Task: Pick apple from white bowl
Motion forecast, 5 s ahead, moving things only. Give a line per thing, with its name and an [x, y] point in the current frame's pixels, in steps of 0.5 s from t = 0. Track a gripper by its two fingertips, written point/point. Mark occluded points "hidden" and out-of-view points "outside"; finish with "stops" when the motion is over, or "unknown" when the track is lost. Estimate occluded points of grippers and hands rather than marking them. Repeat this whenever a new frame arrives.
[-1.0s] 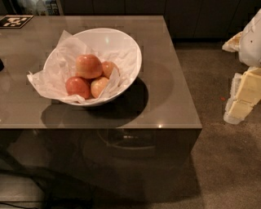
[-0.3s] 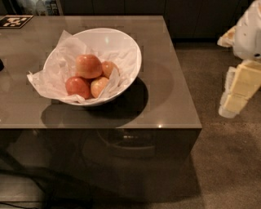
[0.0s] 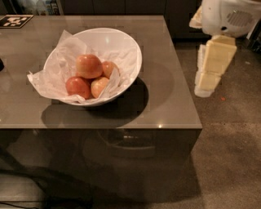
robot gripper: [202, 94]/[191, 24] [169, 70]/[157, 1] [157, 63]/[147, 0] [142, 58]/[133, 1] [117, 55]/[109, 2] [113, 55]/[105, 2] [108, 60]/[98, 9] [101, 68]/[89, 21] [94, 76]/[81, 33] [96, 81]/[86, 39] [94, 85]/[84, 45]

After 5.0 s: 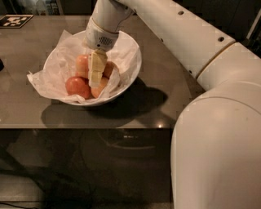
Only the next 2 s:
robot gripper: [94, 85]/[84, 45] [93, 84]/[84, 47] [91, 82]/[85, 53] [89, 79]/[85, 54] [89, 78]/[84, 53]

